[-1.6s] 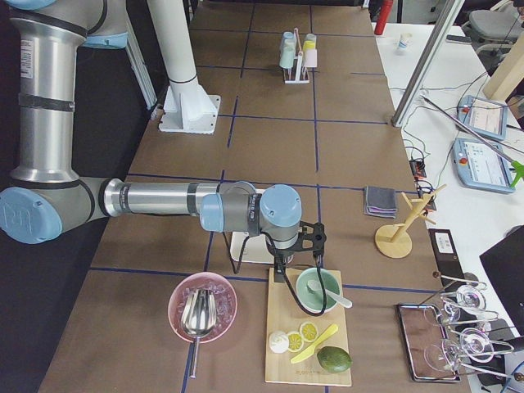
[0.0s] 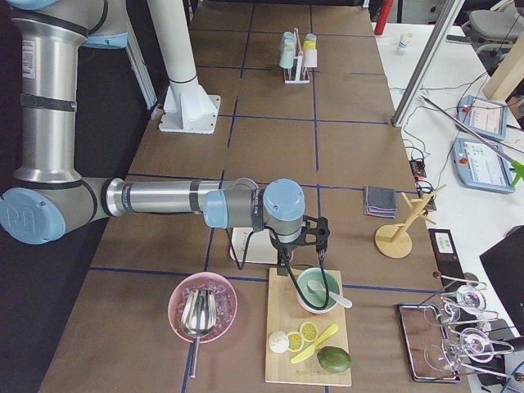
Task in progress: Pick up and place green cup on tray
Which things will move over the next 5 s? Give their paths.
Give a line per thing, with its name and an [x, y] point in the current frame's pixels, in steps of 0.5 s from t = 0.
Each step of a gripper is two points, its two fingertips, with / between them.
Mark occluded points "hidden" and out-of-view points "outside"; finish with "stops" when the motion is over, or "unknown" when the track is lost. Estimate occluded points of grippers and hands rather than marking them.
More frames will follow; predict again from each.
robot's right gripper: [287, 239]/[284, 268] [283, 227]/[280, 254] [272, 226]/[268, 252] [265, 234]/[260, 258] [260, 238]/[255, 261] [256, 246]/[251, 268] [256, 248]/[251, 268] [257, 251]/[253, 269] [258, 254]/[254, 270] [257, 258]/[255, 266] [257, 258]/[255, 266]

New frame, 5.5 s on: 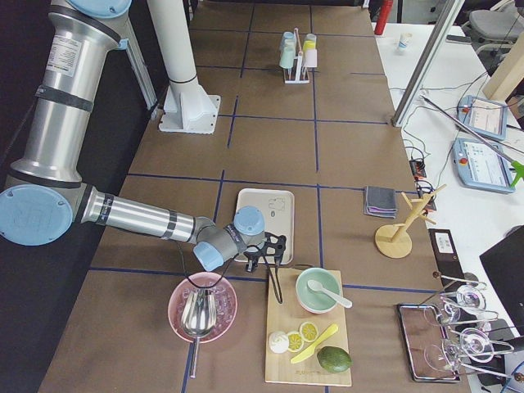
cream rectangular tray: [264, 226] [266, 223] [268, 221] [279, 202] [293, 178] [293, 154] [289, 130] [285, 110] [281, 115] stops
robot's right gripper: [257, 258]/[255, 265] [256, 259]/[255, 263] [257, 256]/[256, 257] [263, 240]/[263, 241] [282, 214]/[282, 215] [296, 171]/[296, 172] [286, 144]/[286, 145] [275, 130]/[275, 131] [272, 131]/[272, 132] [274, 125]/[273, 134] [286, 119]/[282, 137]

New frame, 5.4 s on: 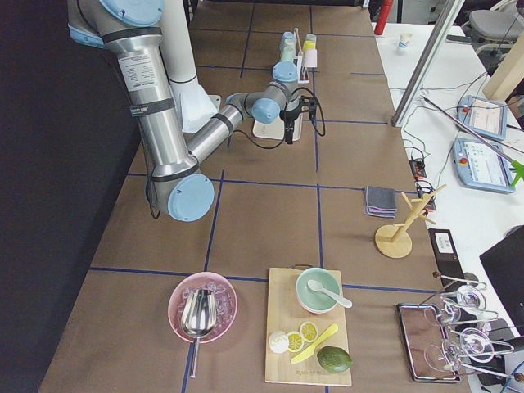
robot's left gripper: outside outside outside/[289, 3] [292, 17]/[278, 18] [286, 33]/[275, 31] [286, 39]/[276, 35] [285, 50]/[277, 42] [287, 55]/[280, 47] [292, 55]/[285, 47] stops
robot's right gripper: [292, 126]/[290, 143] [298, 139]/[297, 157] [299, 160]/[301, 178] [295, 167]/[298, 186] stops

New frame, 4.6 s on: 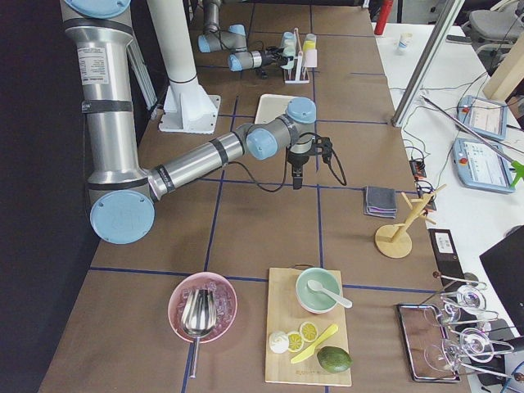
green cup: [287, 57] [288, 56] [288, 54] [289, 52] [290, 51] [290, 50] [290, 47] [290, 44] [290, 40] [290, 37] [292, 32]
robot's left gripper: [294, 55]/[287, 47] [294, 58]/[287, 50] [294, 61]/[288, 53] [297, 59]/[290, 50] [298, 58]/[292, 52] [298, 56]/[293, 50] [298, 53]/[293, 47] [299, 52]/[294, 46] [299, 45]/[293, 39] [298, 41]/[293, 35] [301, 31]/[296, 27]

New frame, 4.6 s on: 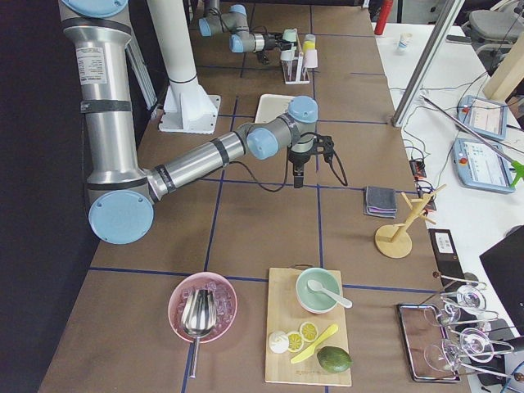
green cup: [290, 37] [292, 31] [293, 31] [292, 42] [292, 53] [292, 63] [291, 73] [289, 82] [288, 92] [287, 98] [287, 100]
robot's left gripper: [298, 40]/[293, 35] [302, 30]/[296, 26] [304, 30]/[298, 34] [303, 35]/[295, 46] [301, 51]/[293, 63] [302, 61]/[295, 72] [297, 73]/[289, 83] [295, 88]/[287, 95] [295, 97]/[287, 104] [294, 99]/[286, 107] [294, 101]/[286, 108]

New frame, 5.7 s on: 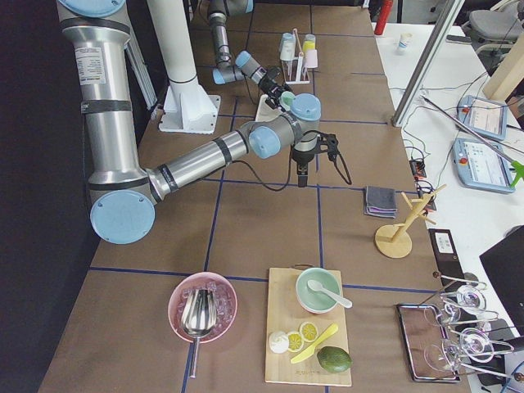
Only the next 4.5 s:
robot's left gripper: [295, 101]/[286, 110] [295, 100]/[285, 110] [295, 97]/[284, 108] [299, 81]/[287, 93] [316, 57]/[305, 69] [341, 25]/[331, 34] outside/[335, 5] outside outside outside
robot's right gripper: [301, 165]/[302, 186] [301, 165]/[302, 185] [301, 165]/[302, 185] [302, 165]/[302, 186] [303, 165]/[303, 186] [304, 165]/[305, 187] [307, 168]/[307, 191] [311, 176]/[313, 200] [316, 201]/[320, 227] [304, 239]/[307, 268]

